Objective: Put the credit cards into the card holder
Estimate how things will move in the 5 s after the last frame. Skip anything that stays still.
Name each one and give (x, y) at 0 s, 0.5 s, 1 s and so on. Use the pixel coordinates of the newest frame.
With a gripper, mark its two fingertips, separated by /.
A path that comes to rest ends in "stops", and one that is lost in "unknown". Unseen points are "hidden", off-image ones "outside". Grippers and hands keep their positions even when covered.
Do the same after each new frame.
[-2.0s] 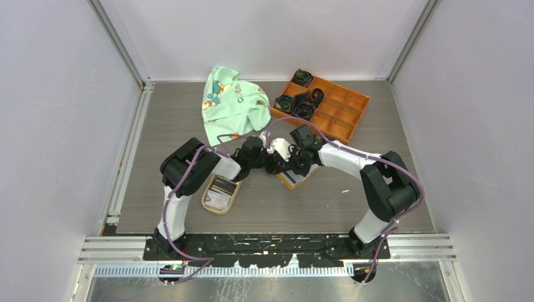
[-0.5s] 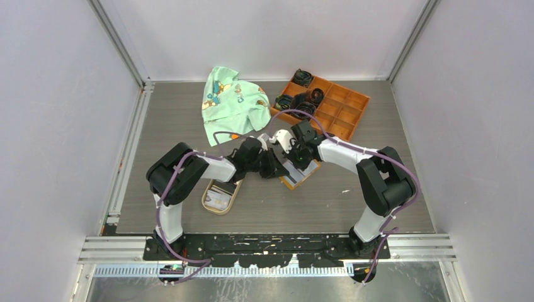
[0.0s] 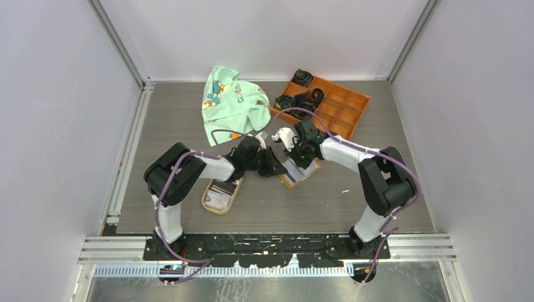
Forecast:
robot's left gripper: (285, 171)/(287, 170) (276, 160)/(282, 160) (269, 170)/(278, 168) (273, 180)/(284, 176) (279, 172)/(288, 169) (289, 166)/(295, 165) (297, 166)/(303, 165) (297, 166)/(300, 166) (295, 165)/(299, 165) (296, 163)/(299, 164) (298, 160)/(300, 161)
robot's right gripper: (298, 165)/(299, 164) (309, 158)/(312, 156) (313, 165)/(319, 162) (313, 165)/(318, 163) (314, 166)/(319, 164) (312, 167)/(317, 166) (307, 169)/(312, 167) (315, 161)/(322, 155) (317, 168)/(316, 154) (310, 169)/(307, 158) (307, 163)/(307, 161)

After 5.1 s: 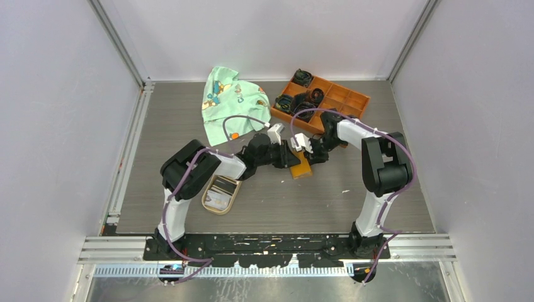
robot's left gripper: (298, 161)/(300, 161) (299, 161)/(301, 161) (299, 162)/(301, 162) (299, 162)/(301, 162) (299, 163)/(300, 163) (299, 162)/(300, 162) (302, 164)/(303, 164) (299, 159)/(304, 159) (286, 166)/(289, 167) (289, 177)/(293, 177) (278, 185)/(283, 187)
robot's right gripper: (308, 164)/(308, 161) (313, 158)/(314, 151) (315, 163)/(317, 152) (311, 168)/(308, 157) (310, 164)/(309, 161) (313, 165)/(312, 163) (310, 164)/(310, 159) (314, 147)/(318, 140) (322, 157)/(324, 157) (297, 157)/(298, 156) (306, 141)/(314, 131)

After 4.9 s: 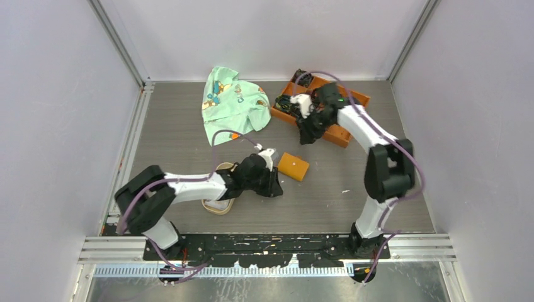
orange card holder: (294, 167) (293, 168) (290, 171) (289, 173) (289, 173) (290, 173) (294, 172) (296, 172) (302, 172) (306, 173) (306, 173)
robot's left gripper: (278, 190)/(282, 191) (284, 163)/(288, 164) (287, 169)/(288, 169) (286, 170)/(287, 170) (286, 171)/(288, 171) (287, 171)/(288, 171) (291, 170)/(292, 170) (294, 170)/(295, 169) (300, 170)/(300, 170) stops
robot's right gripper: (301, 143)/(306, 138) (306, 155)/(307, 152) (304, 174)/(305, 170) (303, 179)/(300, 164) (298, 174)/(295, 164) (301, 165)/(301, 164) (298, 162)/(298, 161) (297, 176)/(296, 167) (305, 163)/(309, 152) (308, 170)/(312, 162) (311, 167)/(313, 164)

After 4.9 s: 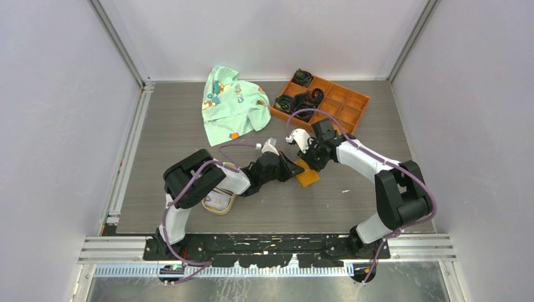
robot's left gripper: (302, 170)/(303, 170) (302, 170)/(303, 170) (301, 170)/(302, 170) (300, 170)/(301, 170) (300, 170)/(301, 170) (300, 170)/(301, 170) (299, 170)/(299, 169) (298, 171)/(298, 171) (298, 172)/(298, 172) (295, 173)/(296, 173) (293, 177)/(295, 177)
robot's right gripper: (311, 168)/(313, 164) (311, 164)/(311, 164) (306, 157)/(306, 157) (309, 166)/(313, 159) (310, 165)/(311, 164) (311, 161)/(311, 161) (306, 161)/(306, 161) (305, 167)/(305, 167) (304, 172)/(304, 172) stops

